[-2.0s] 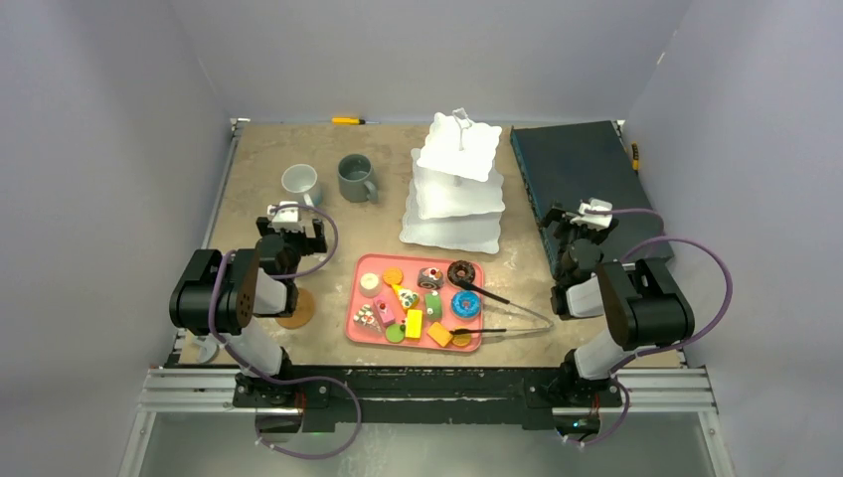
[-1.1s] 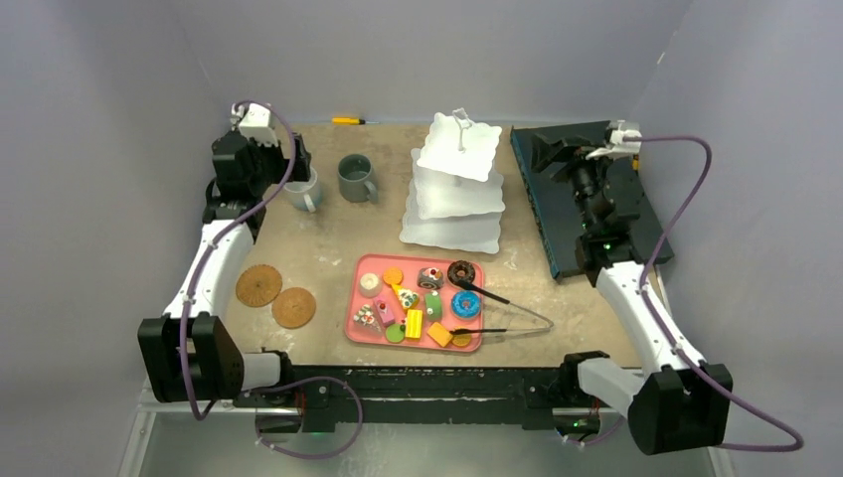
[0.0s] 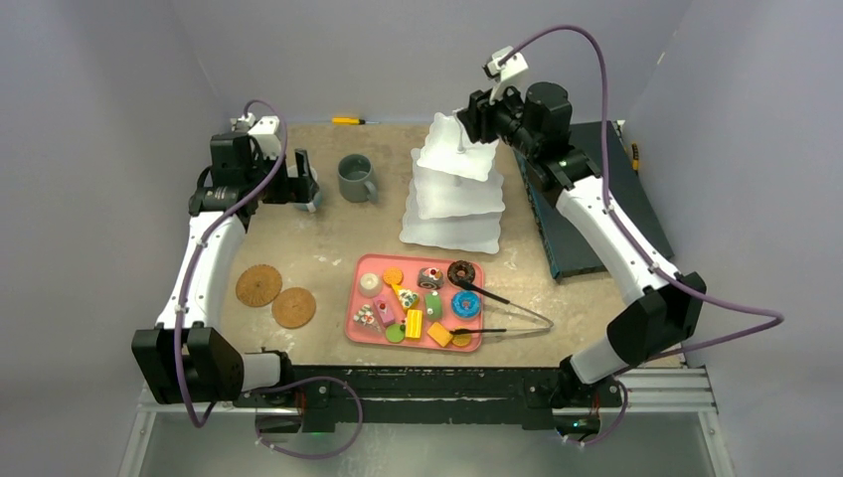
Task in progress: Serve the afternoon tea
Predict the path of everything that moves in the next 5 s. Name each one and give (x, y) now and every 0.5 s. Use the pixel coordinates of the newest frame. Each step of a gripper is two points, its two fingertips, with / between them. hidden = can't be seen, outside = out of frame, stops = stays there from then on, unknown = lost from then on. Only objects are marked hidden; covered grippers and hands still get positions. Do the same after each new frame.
white three-tier stand: (456, 187) (451, 187) (446, 180) (442, 173) stops
black-tipped tongs: (502, 312) (502, 312) (502, 312) (502, 312) (502, 312) (502, 312) (502, 312) (496, 314) (462, 322) (458, 309) (414, 298)
blue donut: (465, 304) (465, 304) (465, 304) (465, 304) (465, 304) (465, 304) (465, 304) (463, 306) (453, 314) stops
robot's left gripper: (280, 186)/(318, 187) (283, 183)/(317, 185) (282, 183)/(316, 186) (284, 189)/(318, 193) (291, 207)/(322, 217) (291, 207)/(322, 218) (290, 205)/(321, 216) (289, 197)/(320, 209) (289, 196)/(320, 207) (308, 208)/(334, 223) (345, 231)/(346, 276)
robot's right gripper: (459, 113)/(475, 104) (454, 109)/(454, 109) (442, 91)/(442, 91) (430, 94)/(443, 83) (452, 133)/(486, 107) (455, 267)/(478, 252) (456, 273)/(477, 264) (457, 281)/(468, 276) (464, 279)/(464, 278) (460, 253)/(460, 253) (403, 240)/(403, 240)

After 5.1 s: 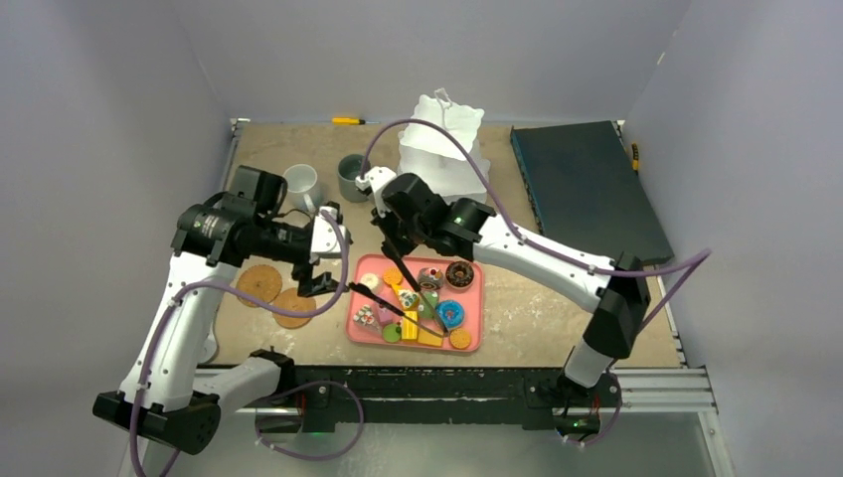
black-tipped tongs: (402, 295) (400, 289) (397, 283) (395, 277) (418, 240) (404, 165) (409, 153) (410, 170) stops
robot's left gripper: (354, 244)/(350, 288) (355, 258)/(347, 293) (355, 273)/(348, 290) (355, 283)/(354, 287) (383, 267)/(383, 270) (376, 208)/(378, 211) (373, 195)/(373, 197) (369, 213)/(369, 216) (375, 212)/(375, 215) stops
robot's right gripper: (390, 238)/(390, 238) (365, 227)/(365, 227) (363, 230)/(363, 230) (359, 221)/(359, 221) (393, 200)/(426, 167) (444, 197)/(473, 153) (434, 219)/(447, 179) (425, 198)/(429, 153) (397, 203)/(398, 154) (379, 201)/(383, 156) (378, 202)/(385, 159)

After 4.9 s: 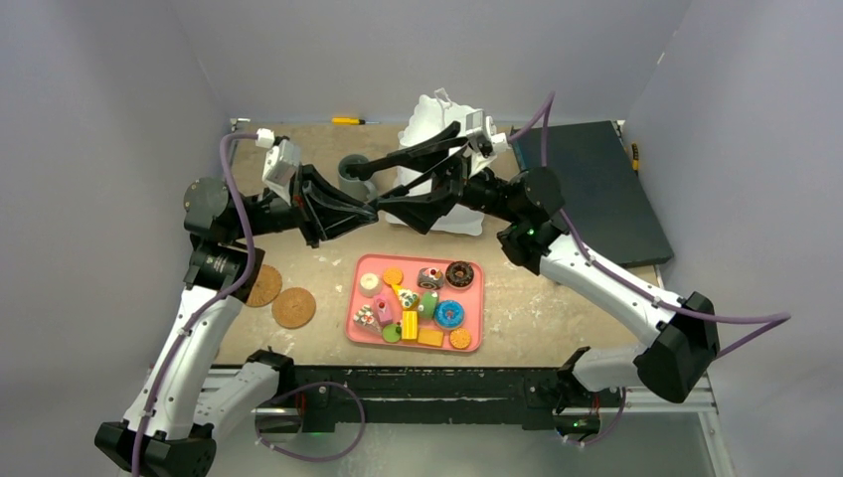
black-tipped tongs: (407, 171) (403, 174) (409, 179) (417, 184) (424, 190) (446, 206) (467, 225) (470, 229) (468, 228) (462, 233) (450, 244)
pink tray: (416, 303) (416, 303) (416, 303) (416, 303) (416, 303) (416, 303) (416, 303) (415, 296) (413, 286) (412, 278) (412, 276)
chocolate roll cake: (431, 278) (431, 278) (431, 278) (431, 278) (431, 278) (431, 278) (431, 278) (430, 272) (428, 262) (426, 255) (424, 252)
chocolate donut: (460, 274) (460, 274) (460, 274) (460, 274) (460, 274) (460, 274) (460, 274) (458, 268) (456, 258) (454, 250) (452, 246)
green roll cake: (427, 306) (427, 306) (427, 306) (427, 306) (427, 306) (427, 306) (427, 306) (426, 299) (425, 287) (424, 280) (423, 277)
blue donut: (449, 314) (449, 314) (449, 314) (449, 314) (449, 314) (449, 314) (449, 314) (448, 307) (446, 295) (445, 287) (445, 284)
rectangular orange biscuit: (431, 337) (431, 337) (431, 337) (431, 337) (431, 337) (431, 337) (431, 337) (430, 330) (429, 318) (428, 310) (429, 306)
yellow cake bar: (410, 325) (410, 325) (410, 325) (410, 325) (410, 325) (410, 325) (410, 325) (409, 318) (408, 307) (407, 299) (407, 297)
robot's left gripper: (376, 209)/(377, 212) (376, 210)/(376, 214) (375, 216)/(376, 219) (376, 209)/(376, 220) (359, 167)/(374, 212) (341, 215)/(364, 237) (348, 241)/(364, 251) (362, 246)/(369, 251) (364, 242)/(367, 243) (357, 234)/(361, 237) (341, 193)/(368, 207)
robot's right gripper: (378, 201)/(385, 158) (380, 208)/(382, 164) (393, 206)/(390, 164) (391, 203)/(388, 171) (407, 204)/(410, 172) (436, 229)/(445, 200) (454, 239)/(466, 210) (458, 240)/(472, 212) (455, 237)/(470, 210) (446, 234)/(463, 211) (431, 252)/(449, 233)

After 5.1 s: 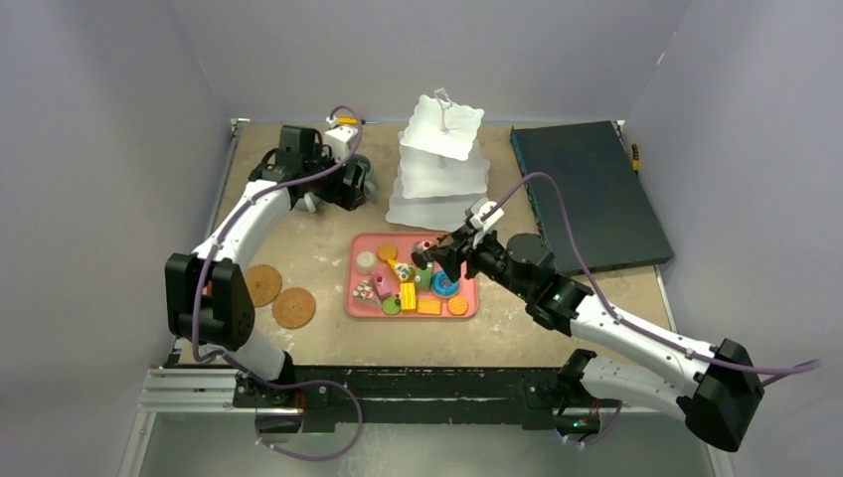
black-tipped tongs: (448, 246) (438, 247) (434, 248) (434, 247) (446, 234) (459, 221) (469, 211) (471, 215) (473, 209) (458, 238) (457, 239)
chocolate roll cake: (424, 252) (424, 252) (424, 252) (426, 249) (438, 235) (450, 220) (460, 209) stops
robot's right gripper: (432, 251)/(452, 233) (425, 239)/(446, 224) (419, 244)/(439, 229) (418, 246)/(436, 233) (420, 240)/(436, 228) (451, 208)/(467, 201) (460, 203)/(476, 197) (463, 207)/(479, 203) (462, 201)/(490, 194) (447, 232)/(474, 222) (448, 243)/(476, 234)

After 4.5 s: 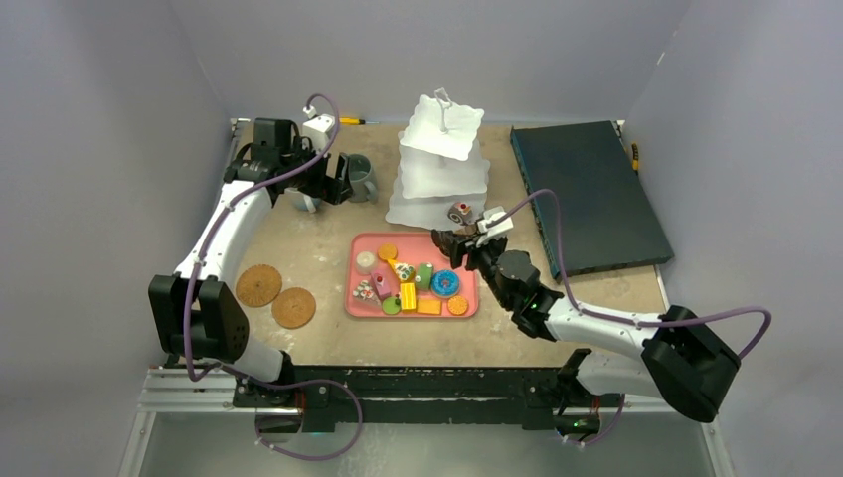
black-tipped tongs: (457, 241) (457, 238) (457, 236) (456, 231) (450, 223) (445, 221) (442, 240) (440, 260) (438, 275) (440, 267) (462, 217)
chocolate donut: (452, 245) (449, 239) (446, 232) (443, 225) (438, 215) stops
green roll cake: (423, 277) (423, 277) (423, 277) (423, 277) (423, 277) (423, 277) (423, 277) (423, 277) (423, 275) (427, 267) (444, 210)
robot's right gripper: (447, 234)/(474, 224) (448, 243)/(476, 234) (448, 246)/(469, 239) (443, 226)/(462, 220) (438, 216)/(455, 210) (430, 216)/(452, 210) (429, 211)/(456, 203) (421, 264)/(445, 253) (424, 272)/(444, 264) (430, 264)/(447, 258) (447, 214)/(464, 209)

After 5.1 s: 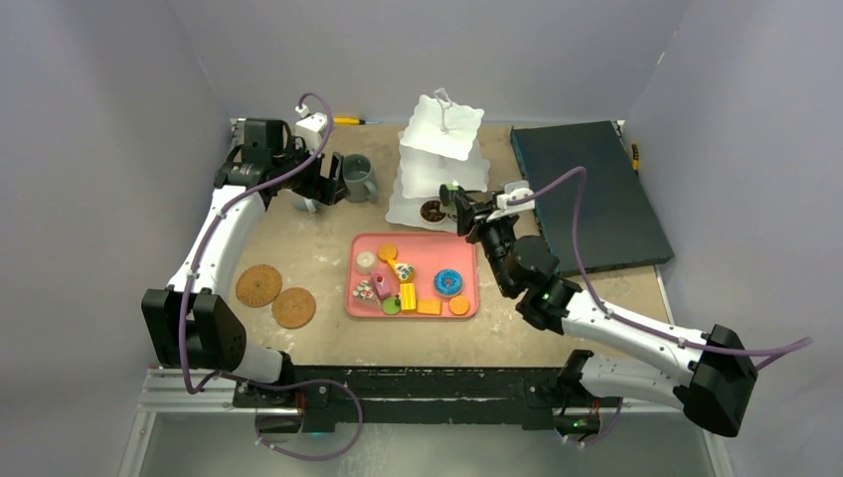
black-tipped tongs: (468, 203) (474, 185) (478, 178) (472, 177) (465, 206) (458, 243) (454, 272) (456, 277) (456, 249) (449, 201) (441, 181)
green roll cake: (453, 194) (462, 181) stops
blue donut: (448, 282) (448, 282) (448, 282) (448, 282) (448, 282) (448, 282) (448, 282) (448, 281) (447, 248) (438, 196) (429, 177)
robot's right gripper: (457, 195)/(474, 192) (464, 178)/(480, 174) (466, 170)/(483, 167) (458, 170)/(482, 165) (469, 174)/(495, 168) (445, 249)/(467, 242) (446, 267)/(472, 262) (444, 277)/(470, 270) (448, 263)/(466, 258) (438, 181)/(458, 177) (431, 172)/(451, 168)

